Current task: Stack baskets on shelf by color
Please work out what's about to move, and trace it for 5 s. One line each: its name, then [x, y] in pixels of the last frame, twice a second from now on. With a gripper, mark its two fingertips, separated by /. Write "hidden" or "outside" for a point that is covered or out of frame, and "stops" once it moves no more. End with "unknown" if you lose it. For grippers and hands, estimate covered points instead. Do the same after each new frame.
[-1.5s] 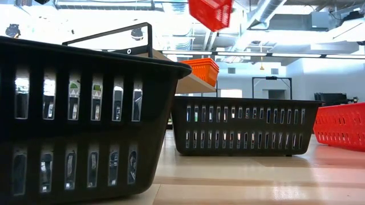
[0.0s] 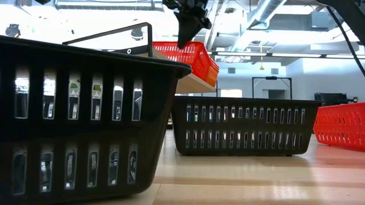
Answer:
red plastic basket: [347, 126] [347, 126] [347, 126] [347, 126] [347, 126] [347, 126] [346, 127] [336, 105] [289, 72] [221, 39] [180, 27]
robot's right gripper: [180, 47]/[180, 48] [174, 47]/[176, 48] [171, 26]/[176, 31] outside outside/[356, 10] outside outside outside [291, 27]/[291, 27] [210, 7]/[210, 7] [170, 14]/[170, 14]

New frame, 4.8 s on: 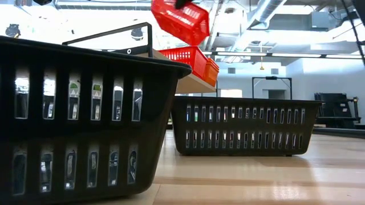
red plastic basket: [180, 20] [180, 39] [181, 42] [180, 53] [181, 59] stops
robot's right gripper: [177, 8]/[177, 8] [175, 33]/[175, 33] [175, 36]/[176, 37] [174, 37]/[176, 39] [173, 21]/[176, 24] outside/[224, 1] [291, 11]/[296, 16] outside outside outside outside

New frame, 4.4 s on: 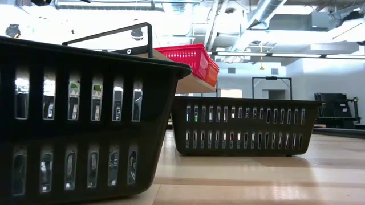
red plastic basket: hidden hidden hidden hidden hidden hidden [310, 114] [303, 123] [303, 125] [294, 108] [278, 78]
robot's right gripper: outside outside outside outside outside [330, 57]/[330, 57] [304, 93]/[305, 92] [286, 97]/[289, 96] [301, 113]/[300, 113] [301, 117]/[301, 117] [285, 69]/[285, 69]

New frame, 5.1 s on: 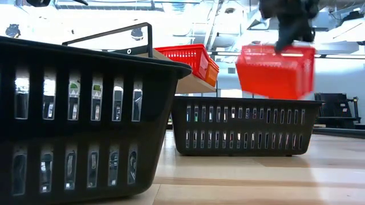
red plastic basket: [275, 72] [239, 23] [195, 15] [184, 30] [186, 37] [185, 42] [184, 47] [183, 50] [183, 54] [184, 57] [183, 58]
robot's right gripper: [276, 53]/[276, 53] [242, 7]/[242, 7] [200, 1]/[200, 1] [189, 24]/[189, 24] [191, 34]/[191, 34] [188, 33]/[189, 34] [184, 33]/[184, 34] [182, 24]/[184, 27] [214, 20]/[217, 25] [222, 40]/[225, 43] [195, 41]/[199, 45]

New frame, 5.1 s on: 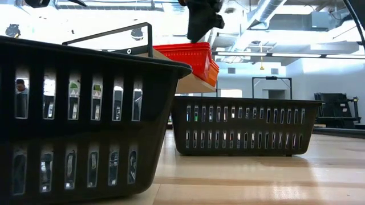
black plastic basket: [244, 126] [244, 126] [244, 126] [244, 126] [244, 126] [244, 126] [244, 126] [244, 126] [245, 125] [248, 123] [250, 120]
robot's left gripper: [88, 6]/outside [88, 6]/outside [89, 6]/outside [89, 6]/outside [101, 5]/outside [133, 34]/[136, 31] [143, 57]/[143, 57] [149, 56]/[149, 56] [145, 38]/[148, 35] [129, 3]/outside outside
robot's right gripper: [189, 39]/[194, 44] [200, 22]/[203, 28] [210, 53]/[214, 55] [198, 56]/[203, 58] [202, 28]/[207, 33] outside/[220, 2] [212, 4]/[217, 10] [212, 5]/[217, 11] [249, 21]/[251, 28] [237, 57]/[231, 71] [278, 91]/[283, 101]

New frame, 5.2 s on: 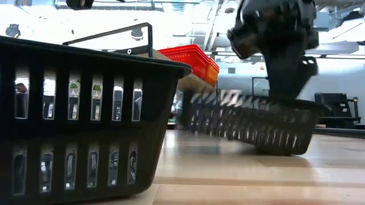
black plastic basket: [251, 120] [248, 106] [235, 121] [233, 125] [232, 125] [240, 27] [198, 2] [159, 6] [149, 22] [146, 44] [144, 48]
black plastic basket: [79, 120] [79, 120] [79, 120] [79, 120] [70, 120] stops
robot's left gripper: [125, 1]/outside [120, 3]/outside outside [104, 3]/outside [101, 6]/outside [101, 6]/outside [98, 4]/outside [94, 2]/outside [93, 2]/outside [93, 2]/outside [90, 7]/outside
robot's right gripper: [273, 97]/[283, 108] [263, 101]/[285, 114] [247, 70]/[273, 85] [258, 99]/[286, 109] [262, 129]/[277, 132] [280, 50]/[281, 50] [221, 8]/[222, 9] [185, 24]/[186, 24] [181, 36]/[183, 37] [172, 32]/[185, 42] [162, 1]/[176, 17]

